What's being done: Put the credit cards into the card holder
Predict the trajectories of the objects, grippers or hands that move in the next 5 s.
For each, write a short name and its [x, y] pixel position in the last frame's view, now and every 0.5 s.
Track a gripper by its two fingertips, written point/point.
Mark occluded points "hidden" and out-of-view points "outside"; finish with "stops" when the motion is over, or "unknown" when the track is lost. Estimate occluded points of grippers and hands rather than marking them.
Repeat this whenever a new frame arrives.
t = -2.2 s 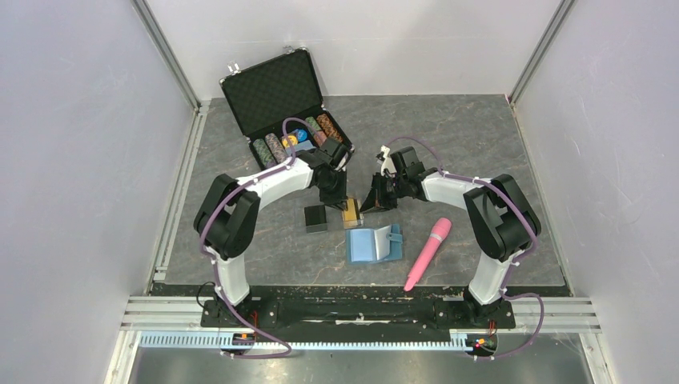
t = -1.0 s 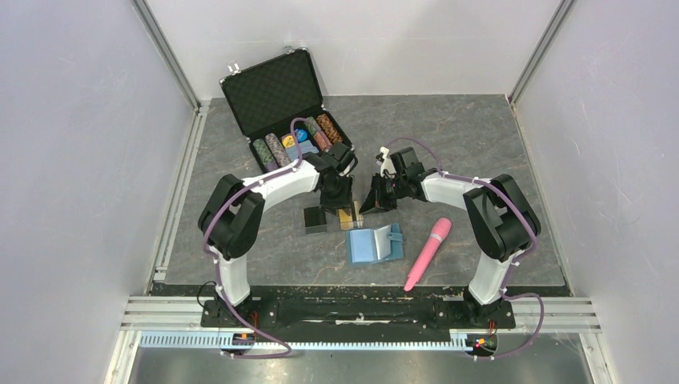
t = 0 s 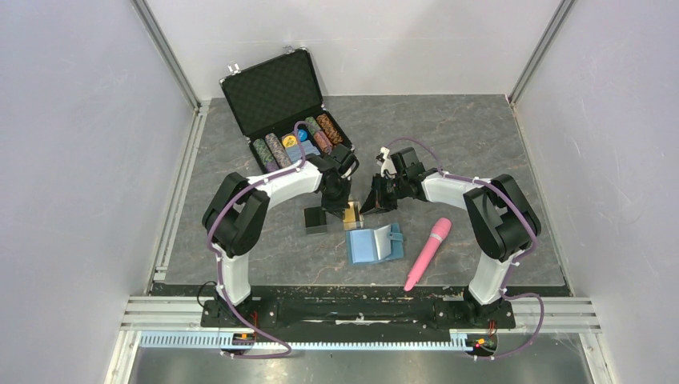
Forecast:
gold credit card: [352, 213] [352, 214] [351, 214] [351, 209] [349, 196] [352, 189] [364, 187] [366, 182] [374, 191] [381, 201] [384, 208]
robot's left gripper: [344, 217]/[344, 217] [345, 215]/[345, 215] [350, 211]/[351, 211] [358, 211]/[358, 211] [353, 206]/[353, 206] [351, 190]/[351, 190] [362, 188]/[362, 188] [360, 184]/[364, 183] [345, 215]/[350, 214] [334, 245]/[336, 245] [341, 229]/[341, 229]
robot's right gripper: [361, 213]/[362, 213] [361, 213]/[362, 213] [361, 213]/[362, 213] [361, 213]/[361, 213] [356, 207]/[370, 210] [369, 182]/[382, 182] [370, 187]/[371, 187] [370, 182]/[370, 182] [375, 186]/[375, 186] [385, 202]/[385, 202] [387, 206]/[387, 206]

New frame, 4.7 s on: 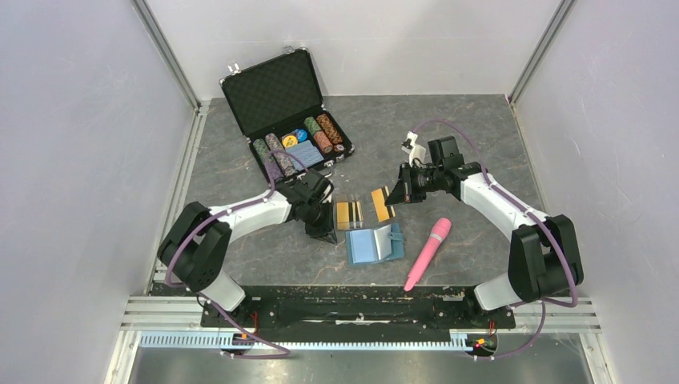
gold credit card: [383, 204] [385, 212] [385, 224] [384, 235] [384, 243] stops
clear tray with black and gold cards: [333, 215] [334, 194] stops
robot's left gripper: [335, 240]/[335, 240] [348, 218]/[348, 218] [342, 225]/[343, 225] [338, 251]/[339, 251] [346, 251]/[346, 251] [348, 250]/[348, 250] stops
robot's right gripper: [386, 203]/[386, 203] [387, 212]/[387, 212] [386, 224]/[386, 224] [388, 247]/[388, 247] [385, 241]/[385, 241] stops

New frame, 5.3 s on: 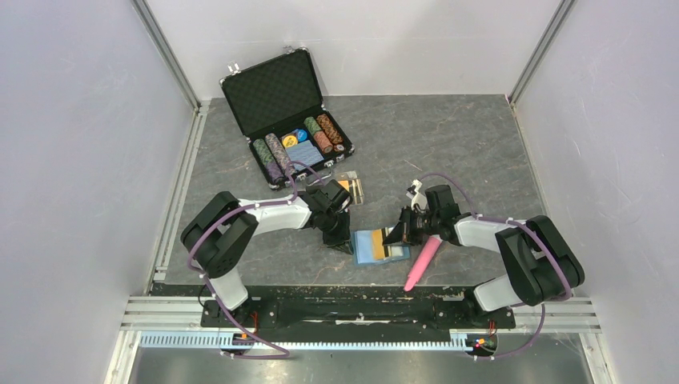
gold credit card: [382, 244] [378, 245] [373, 247] [373, 247] [369, 247] [361, 239] stops
blue card holder: [382, 246] [382, 247] [383, 248] [383, 248] [381, 249] [373, 242] [369, 239] stops
robot's left gripper: [352, 252]/[352, 252] [353, 252]/[353, 252] [353, 251]/[353, 251] [353, 251]/[353, 251] [353, 251]/[353, 251] [347, 241]/[347, 241] [339, 229]/[349, 229] [345, 226]/[351, 225] [344, 233]/[345, 233] [340, 242]/[342, 241] [337, 252]/[339, 251]
robot's right gripper: [383, 243]/[383, 243] [381, 245]/[381, 245] [374, 248]/[375, 249] [370, 245]/[379, 248] [369, 248]/[373, 249] [364, 242]/[364, 242] [359, 237]/[367, 239] [360, 235]/[364, 236] [357, 240]/[359, 241] [352, 238]/[363, 241] [353, 237]/[368, 239]

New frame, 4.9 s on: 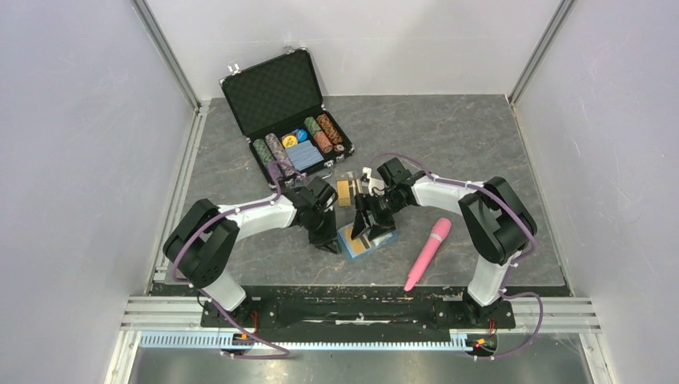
robot's left gripper: [338, 250]/[340, 250] [341, 240]/[341, 240] [337, 233]/[344, 232] [347, 235]/[354, 234] [346, 236]/[353, 235] [349, 236]/[355, 235] [348, 232]/[354, 230] [350, 237]/[354, 237] [358, 233]/[362, 232] [349, 233]/[355, 232] [350, 236]/[356, 236]
robot's right gripper: [353, 237]/[368, 238] [358, 242]/[360, 242] [358, 238]/[363, 238] [369, 240]/[369, 240] [370, 244]/[370, 244] stops

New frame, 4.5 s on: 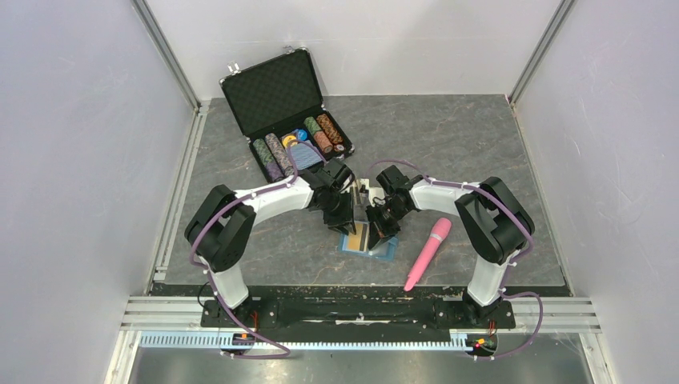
gold credit card: [358, 237] [360, 238] [363, 239] [362, 237] [361, 236] [369, 241] [375, 243] stops
robot's left gripper: [349, 233]/[355, 232] [350, 236]/[356, 236] [361, 229]/[365, 228] [364, 236]/[364, 236] [358, 237]/[361, 237] [376, 241]/[383, 241] [381, 243]/[392, 243] [369, 188]/[380, 184] [339, 186]/[351, 182] [340, 195]/[348, 193] [352, 197]/[352, 197]
robot's right gripper: [369, 248]/[369, 248] [369, 249]/[369, 249] [370, 250]/[370, 250] [369, 250]/[369, 250] [376, 221]/[376, 221] [386, 214]/[386, 214] [387, 209]/[390, 209] [371, 185]/[377, 185] [356, 183]/[362, 183] [354, 189]/[359, 189] [356, 192]/[360, 193]

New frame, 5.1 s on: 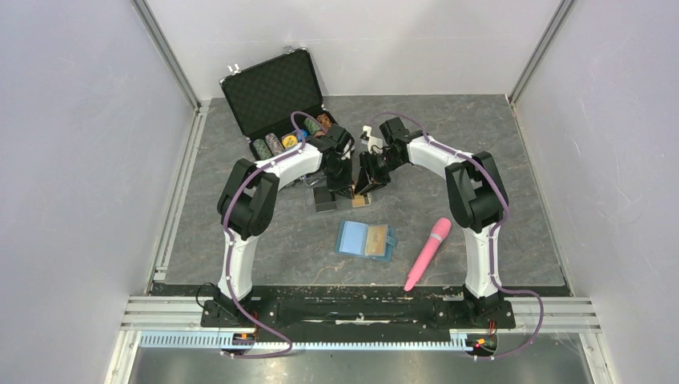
clear tray with black and gold cards: [342, 193] [340, 194] [339, 196] [338, 196] [338, 196] [338, 198] [335, 202] stops

